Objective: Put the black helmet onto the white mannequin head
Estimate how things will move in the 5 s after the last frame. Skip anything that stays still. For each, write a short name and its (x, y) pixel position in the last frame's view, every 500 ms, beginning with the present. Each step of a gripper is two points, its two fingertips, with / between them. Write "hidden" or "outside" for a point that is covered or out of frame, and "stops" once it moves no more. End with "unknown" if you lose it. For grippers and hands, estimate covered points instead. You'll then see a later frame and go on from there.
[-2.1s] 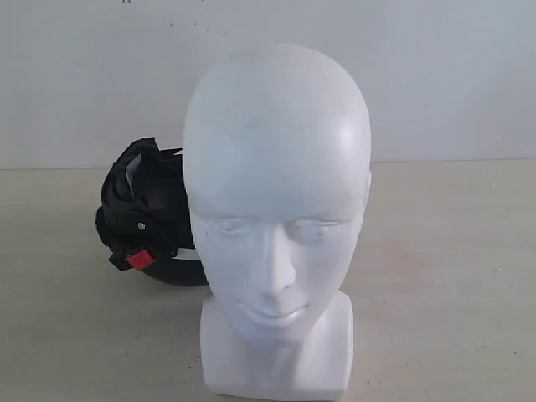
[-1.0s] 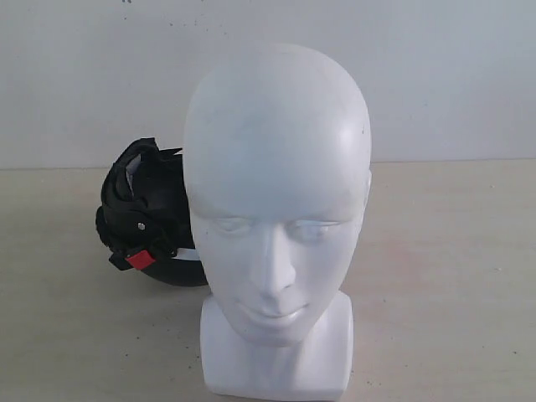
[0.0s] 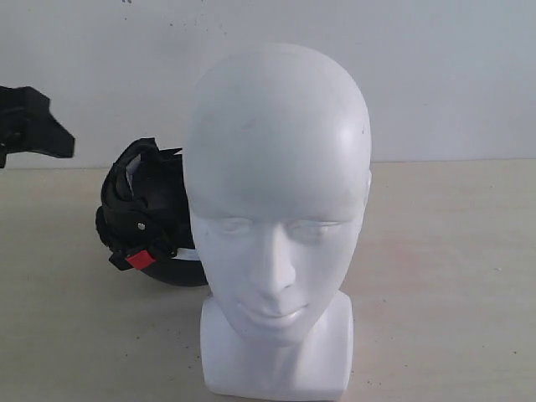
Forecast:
black helmet with tinted visor: (178, 214) (178, 214) (178, 214) (162, 217) (102, 213) (58, 242) (36, 297) (43, 331) (67, 327) (83, 303) (90, 296)
robot's left gripper: outside/(17, 141) (31, 173)/(98, 159) (36, 186)/(102, 178) (59, 205)/(82, 202) outside outside outside (45, 211)/(38, 237) (66, 213)/(62, 235) (72, 178)/(69, 201) (79, 171)/(78, 193)

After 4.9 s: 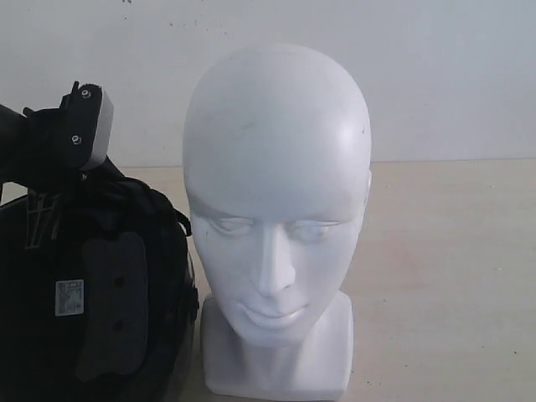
black helmet with tinted visor: (87, 300) (102, 281) (93, 288) (92, 290) (92, 290) (92, 290) (92, 290) (92, 290) (92, 290) (90, 289) (83, 285)
robot's left gripper: (75, 176)/(73, 198) (79, 147)/(82, 195) (57, 142)/(81, 174) outside/(13, 270) outside/(27, 350) (27, 300)/(69, 331) (47, 305)/(95, 341) (63, 297)/(113, 327) (73, 304)/(122, 332) (83, 308)/(130, 333) (98, 311)/(122, 325)

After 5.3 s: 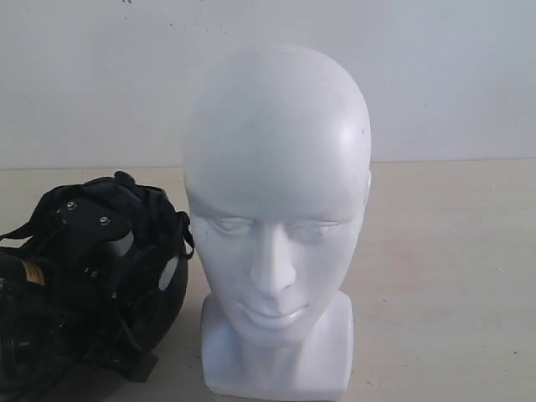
black helmet with tinted visor: (77, 283) (52, 291) (15, 242) (1, 196) (0, 168) (0, 146) (0, 131) (0, 107) (0, 83) (0, 41) (68, 6)
robot's left gripper: (93, 312)/(117, 323) (67, 290)/(89, 296) (5, 231)/(25, 234) outside outside stops

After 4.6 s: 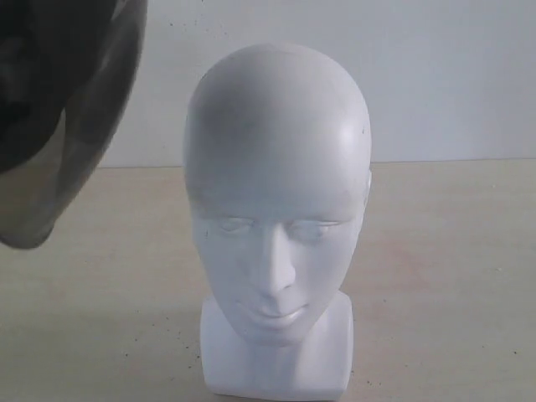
black helmet with tinted visor: (0, 21) (92, 0) (218, 0) (366, 0) (417, 0) (400, 0) (386, 18) (374, 29) (363, 34) (361, 47) (366, 57)

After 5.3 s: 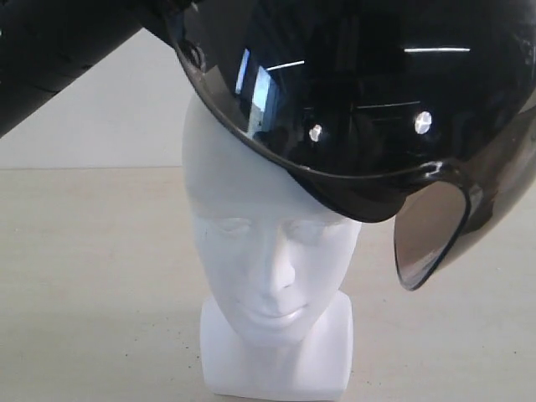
black helmet with tinted visor: (368, 63) (368, 4) (364, 0) (388, 0) (427, 2) (406, 9) (384, 20) (366, 30) (358, 40) (353, 47) (349, 56)

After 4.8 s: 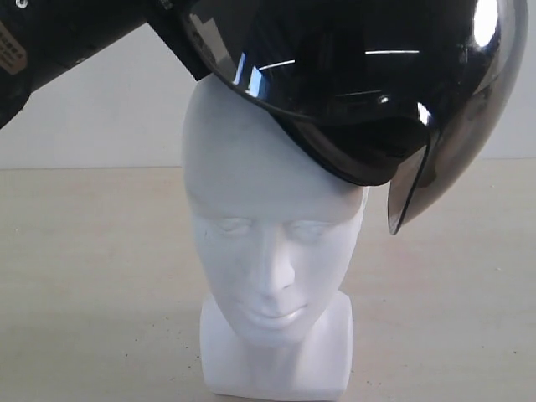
black helmet with tinted visor: (352, 52) (345, 62) (338, 71) (331, 77) (324, 80) (308, 84) (307, 84) (307, 84) (307, 84) (306, 86) (308, 121)
robot's left gripper: outside outside outside outside outside outside (144, 6)/outside (145, 7)/outside (144, 8)/outside (145, 9)/outside (151, 23)/outside
robot's right gripper: outside outside outside outside outside outside outside outside outside (507, 86)/(507, 86) (490, 77)/(490, 77)

